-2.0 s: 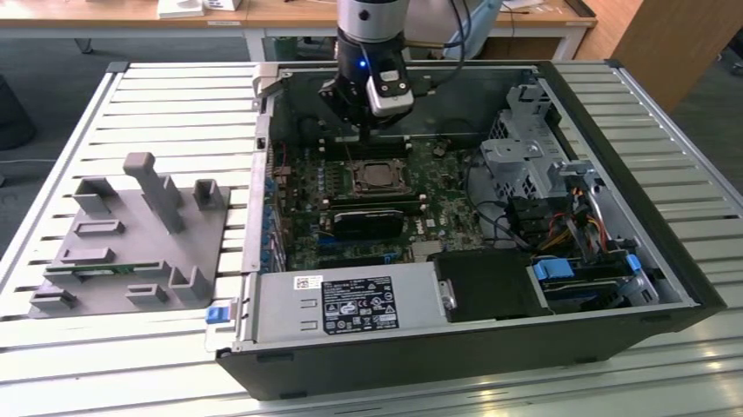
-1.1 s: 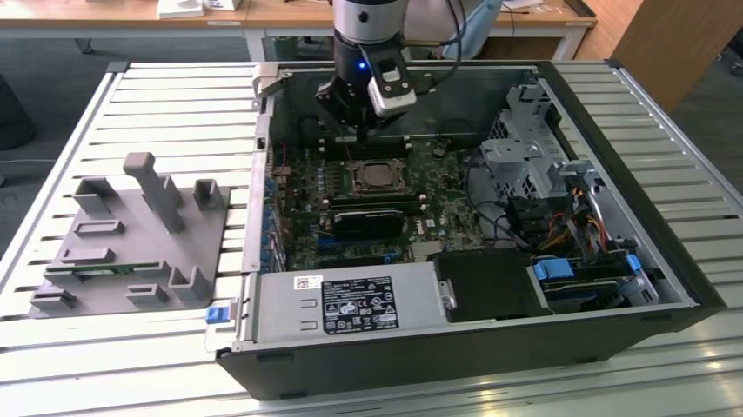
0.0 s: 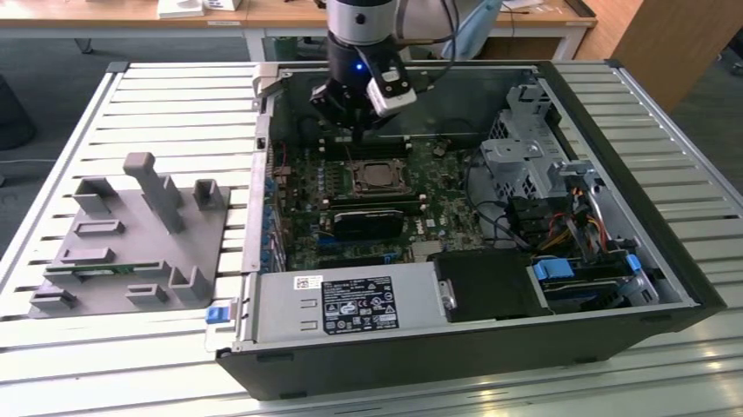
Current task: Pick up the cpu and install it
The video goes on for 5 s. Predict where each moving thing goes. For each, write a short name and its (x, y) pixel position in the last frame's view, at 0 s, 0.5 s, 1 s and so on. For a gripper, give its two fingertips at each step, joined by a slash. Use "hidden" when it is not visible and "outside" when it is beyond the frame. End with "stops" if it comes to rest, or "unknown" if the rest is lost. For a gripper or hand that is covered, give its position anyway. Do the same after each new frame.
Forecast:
gripper: (357, 153)/(357, 153) (352, 153)/(352, 153) (346, 154)/(346, 154) (344, 154)/(344, 154) (342, 155)/(342, 155) (340, 154)/(340, 154) (337, 152)/(337, 152) (335, 151)/(334, 151) (334, 148)/(334, 148) stops

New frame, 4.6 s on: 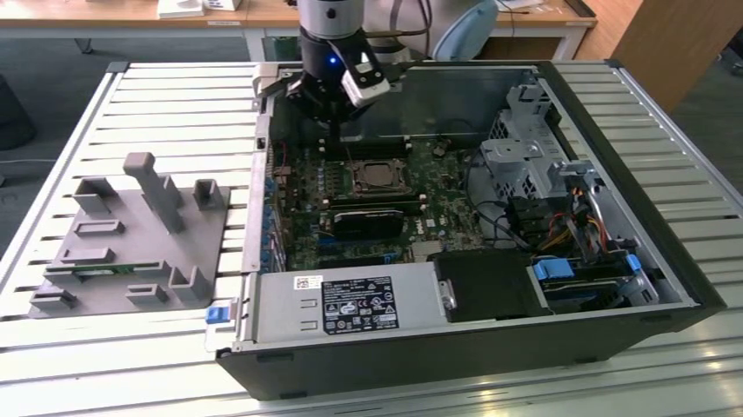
thin metal CPU socket lever: (348, 152) (350, 151) (351, 150) (351, 150) (352, 149) (352, 149) (353, 149) (354, 149) (365, 151) (371, 152) (371, 152)
gripper: (335, 146)/(335, 146) (340, 145)/(339, 145) (344, 145)/(343, 145) (344, 146)/(344, 146) (345, 146)/(345, 146) (346, 146)/(346, 146) (347, 146)/(347, 146) (349, 147)/(349, 147) stops

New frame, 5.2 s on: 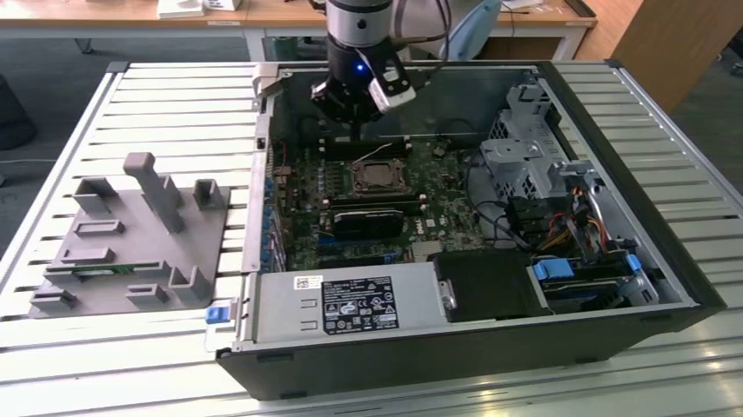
gripper: (355, 144)/(354, 144) (356, 146)/(356, 146) (359, 148)/(359, 148) (361, 149)/(361, 149) (362, 149)/(362, 149) (364, 149)/(363, 149) (367, 150)/(366, 150) (369, 151)/(369, 151) (372, 152)/(372, 152) stops

